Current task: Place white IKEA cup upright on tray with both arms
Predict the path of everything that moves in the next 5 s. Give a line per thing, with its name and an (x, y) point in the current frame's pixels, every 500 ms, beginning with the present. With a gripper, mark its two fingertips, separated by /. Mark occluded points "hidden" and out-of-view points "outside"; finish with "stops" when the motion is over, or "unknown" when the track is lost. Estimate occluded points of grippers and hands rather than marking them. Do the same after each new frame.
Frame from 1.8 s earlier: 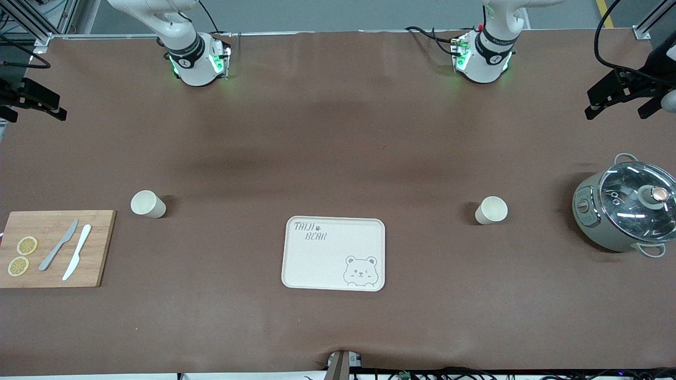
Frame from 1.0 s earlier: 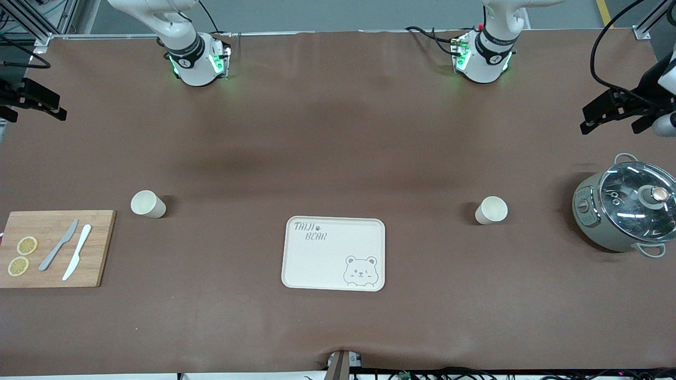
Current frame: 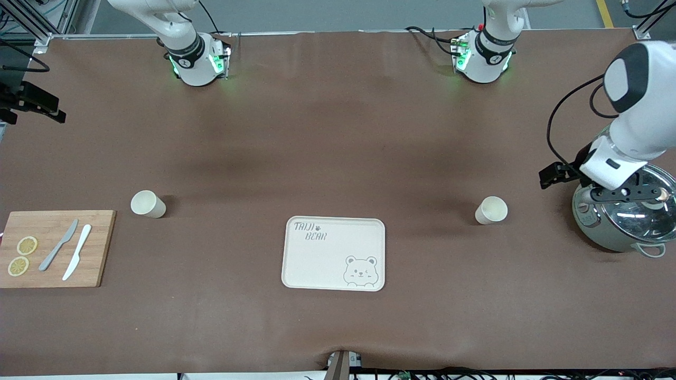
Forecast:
white cup: (491, 210) (491, 210) (491, 210) (491, 210) (491, 210) (487, 212) (461, 222) (435, 233) (392, 241) (368, 244) (362, 247)
white cup: (148, 204) (148, 204) (148, 204) (148, 204) (148, 204) (148, 204) (148, 204) (148, 204) (148, 204) (148, 205) (166, 211)
robot's left gripper: (544, 186)/(580, 184) (526, 197)/(560, 195) (503, 201)/(533, 200) (495, 206)/(519, 206) (492, 209)/(512, 209) (497, 209)/(501, 209) (494, 219)/(495, 219) (456, 229)/(457, 229) (399, 241)/(400, 241) (371, 239)/(372, 238) (370, 242)/(370, 242)
robot's right gripper: (18, 120)/(63, 119) (29, 134)/(72, 133) (30, 156)/(74, 157) (36, 171)/(76, 173) (49, 186)/(85, 189) (82, 198)/(112, 201) (99, 200)/(127, 203) (117, 200)/(136, 203) (132, 202)/(138, 203) (138, 203)/(138, 203) (143, 209)/(144, 209)

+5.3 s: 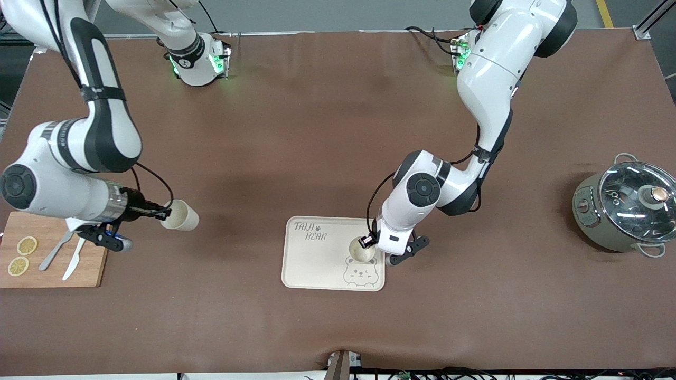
white cup: (181, 215) (230, 224) (279, 234) (300, 240) (311, 240) stops
robot's left gripper: (366, 246)/(373, 241) (366, 260)/(390, 245) (426, 253)/(455, 238) (501, 238)/(535, 225) (568, 218)/(606, 207) (599, 191)/(642, 182) (628, 176)/(675, 170) (626, 174)/(674, 168) (619, 161)/(668, 156) (594, 138)/(640, 135) (586, 133)/(630, 130)
robot's right gripper: (169, 212)/(169, 212) (222, 215)/(222, 216) (273, 229)/(273, 230) (296, 233)/(297, 233) (300, 230)/(305, 235) (287, 222)/(309, 239) (232, 209)/(258, 229) (169, 196)/(197, 215) (115, 181)/(149, 192) (37, 171)/(74, 176) (12, 134)/(54, 136)

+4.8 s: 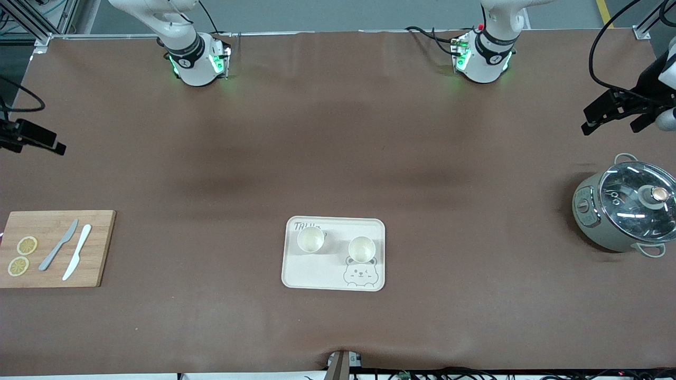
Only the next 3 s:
robot's left gripper: (585, 132)/(630, 130) (589, 134)/(634, 131) (589, 143)/(634, 140) (590, 143)/(634, 140) (583, 130)/(627, 128) (580, 129)/(625, 128) (567, 129)/(614, 127)
robot's right gripper: (23, 149)/(63, 151) (9, 126)/(53, 127) (15, 128)/(62, 128) stops

